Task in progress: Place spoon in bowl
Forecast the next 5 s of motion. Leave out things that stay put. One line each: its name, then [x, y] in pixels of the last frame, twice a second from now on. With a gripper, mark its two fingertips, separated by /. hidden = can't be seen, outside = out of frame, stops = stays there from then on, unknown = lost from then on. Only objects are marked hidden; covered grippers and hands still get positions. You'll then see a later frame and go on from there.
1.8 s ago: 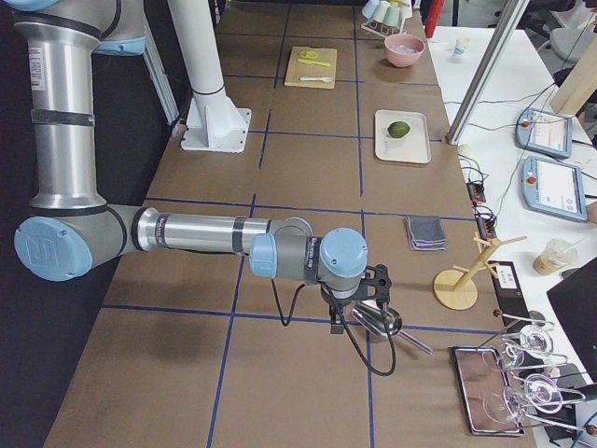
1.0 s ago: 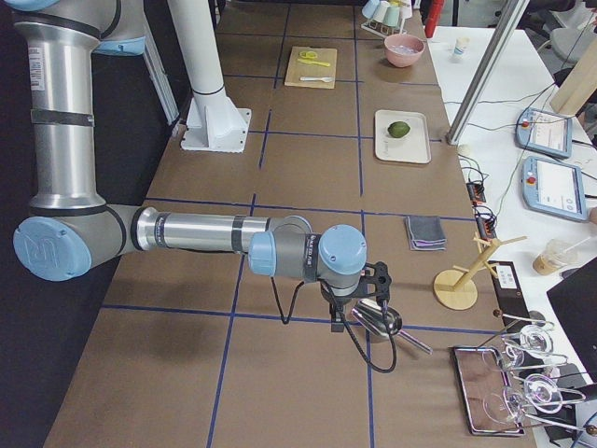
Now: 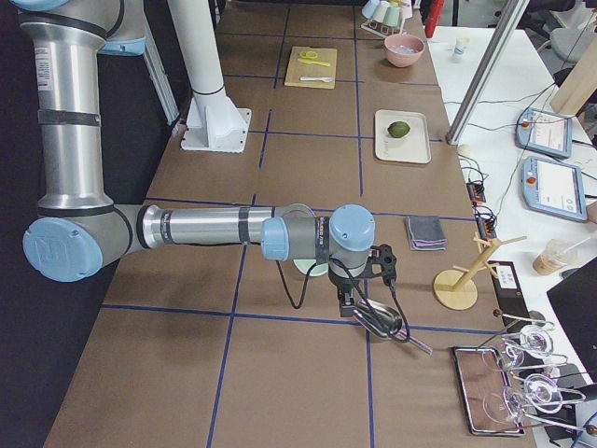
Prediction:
light green bowl: [311, 261] [311, 261] [311, 262] [312, 262] [313, 260] [322, 234] [331, 209] [328, 178] [323, 146] [318, 116] [317, 121]
robot's right gripper: [340, 275]/[343, 309] [332, 258]/[333, 289] [323, 248]/[322, 276] [317, 253]/[315, 279] [315, 259]/[313, 282] [315, 269]/[314, 274] [323, 236]/[323, 238] [332, 178]/[332, 179] [323, 135]/[322, 136] [313, 127]/[313, 127] [313, 131]/[313, 131]

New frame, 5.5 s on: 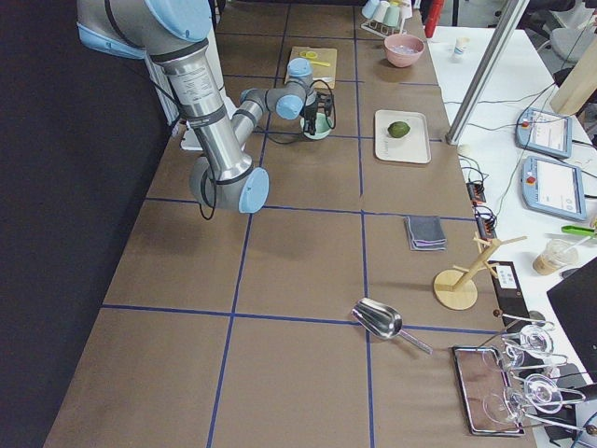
green-handled reacher tool: [579, 231] [572, 235] [569, 237] [568, 238] [559, 241] [550, 244] stops
robot's left gripper: outside outside outside [335, 11]/[332, 18] [328, 41]/[328, 49] [318, 61]/[318, 71] [319, 71]/[319, 80] stops
robot's right gripper: [313, 132]/[312, 134] [317, 123]/[314, 135] [327, 121]/[322, 137] [335, 133]/[333, 151] [342, 169]/[346, 189] [335, 205]/[343, 229] [330, 217]/[338, 242] stops

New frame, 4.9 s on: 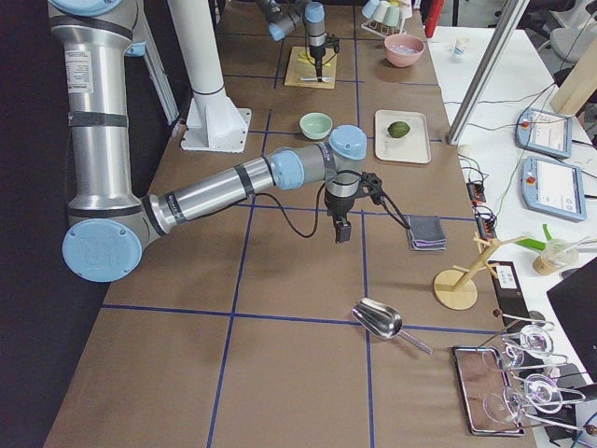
white spoon: [317, 79] [317, 79] [317, 79] [317, 79] [316, 76] [314, 73] [316, 71] [312, 92] [307, 107] [305, 113] [308, 122]
green-handled reacher tool: [549, 245] [548, 240] [547, 235] [546, 231] stops
robot's left gripper: [319, 75]/[319, 83] [319, 75]/[319, 83] [318, 76]/[319, 83] [318, 77]/[318, 83] [315, 81]/[315, 82] [313, 75]/[313, 76] [317, 72]/[317, 74] [312, 95]/[313, 97] [304, 111]/[305, 113] [305, 115]/[306, 117] [308, 117]/[310, 121]

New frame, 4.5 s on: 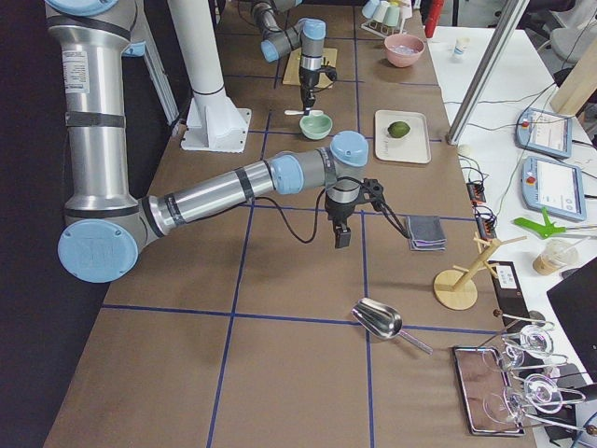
white spoon: [305, 113] [308, 121] [310, 127] stops
robot's left gripper: [305, 115]/[306, 116] [308, 117]/[310, 120] [311, 106]/[316, 113] [324, 72]/[327, 80] [337, 38]/[336, 46] [340, 8]/[338, 15] outside/[336, 4] outside stops
robot's right gripper: [331, 220]/[338, 246] [331, 220]/[338, 246] [332, 222]/[338, 248] [334, 245]/[341, 275] [331, 273]/[337, 306] [330, 280]/[334, 314] [326, 286]/[329, 319] stops

